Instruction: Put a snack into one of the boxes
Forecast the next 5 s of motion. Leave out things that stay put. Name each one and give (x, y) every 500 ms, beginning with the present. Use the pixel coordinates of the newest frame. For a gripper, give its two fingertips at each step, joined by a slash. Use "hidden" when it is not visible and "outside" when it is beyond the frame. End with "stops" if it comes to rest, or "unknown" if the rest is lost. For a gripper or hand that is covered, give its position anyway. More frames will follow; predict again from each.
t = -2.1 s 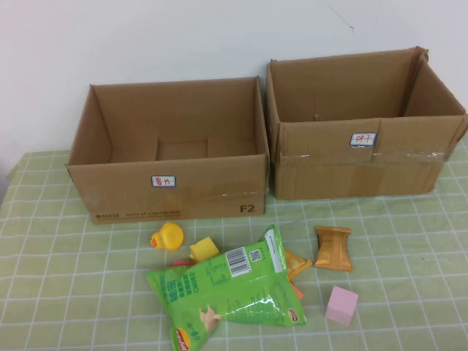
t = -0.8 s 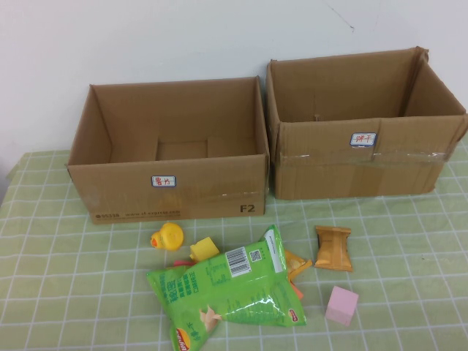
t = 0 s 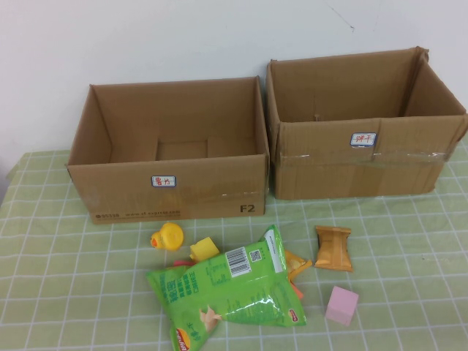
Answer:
green chip bag: (225, 290) (225, 290) (225, 290) (225, 290) (225, 290) (225, 290) (225, 290) (226, 290) (234, 288) (252, 306) (261, 312)
robot's left gripper: outside outside outside outside (58, 298)/(59, 298) (105, 289)/(129, 266) (155, 304)/(177, 272) (163, 300)/(180, 277) (166, 279)/(183, 253) (177, 288)/(198, 264) (198, 289)/(210, 280)

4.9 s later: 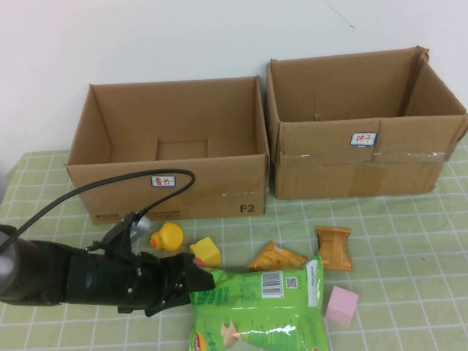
green chip bag: (258, 312) (271, 315) (285, 317) (272, 267) (258, 216) (242, 144) (199, 80) (152, 105) (150, 144) stops
robot's left gripper: (194, 291)/(211, 277) (216, 283)/(217, 283) (236, 277)/(236, 277) (247, 241)/(247, 241) (220, 199)/(220, 199) (205, 111)/(205, 111) (123, 1)/(123, 0) (110, 60)/(130, 36) (116, 33)/(117, 33) (9, 65)/(9, 65) outside

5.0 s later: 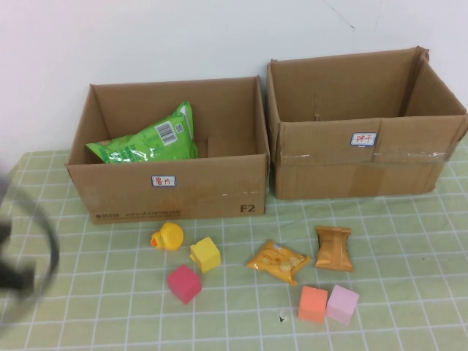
brown snack packet: (333, 249) (333, 249) (333, 249) (340, 242) (360, 221) (384, 193) (341, 51) hidden hidden hidden hidden
robot's left gripper: outside (0, 291)/(0, 291) outside (1, 275)/(1, 275) (0, 272)/(0, 272) (1, 274)/(1, 274) (0, 273)/(0, 273) (0, 272)/(0, 272) outside stops
robot's right gripper: outside (356, 260)/(382, 249) (322, 243)/(355, 238) (324, 255)/(355, 248) (342, 265)/(365, 258) (368, 228)/(393, 218) (333, 60)/(361, 50) (297, 104)/(331, 98) (334, 131)/(377, 117) (263, 258)/(291, 234) (266, 287)/(289, 258)

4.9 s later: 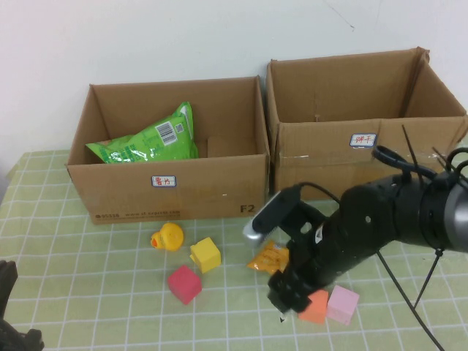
yellow-orange biscuit packet: (279, 262) (279, 262) (278, 223) (276, 184) (309, 130) (354, 78) hidden hidden hidden hidden hidden
robot's right gripper: (274, 303)/(296, 273) (256, 278)/(281, 256) (266, 283)/(286, 261) (267, 244)/(278, 233) (325, 15)/(344, 1) (330, 78)/(356, 84) (358, 74)/(361, 72) outside outside outside outside

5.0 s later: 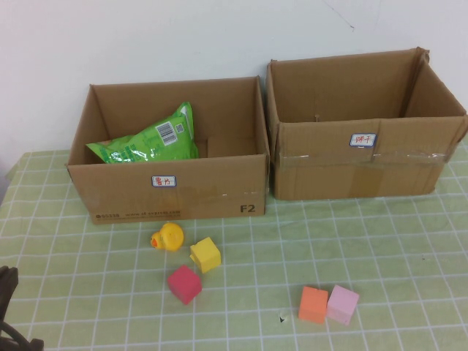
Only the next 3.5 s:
robot's left gripper: (0, 275)/(0, 275) outside outside outside outside outside stops

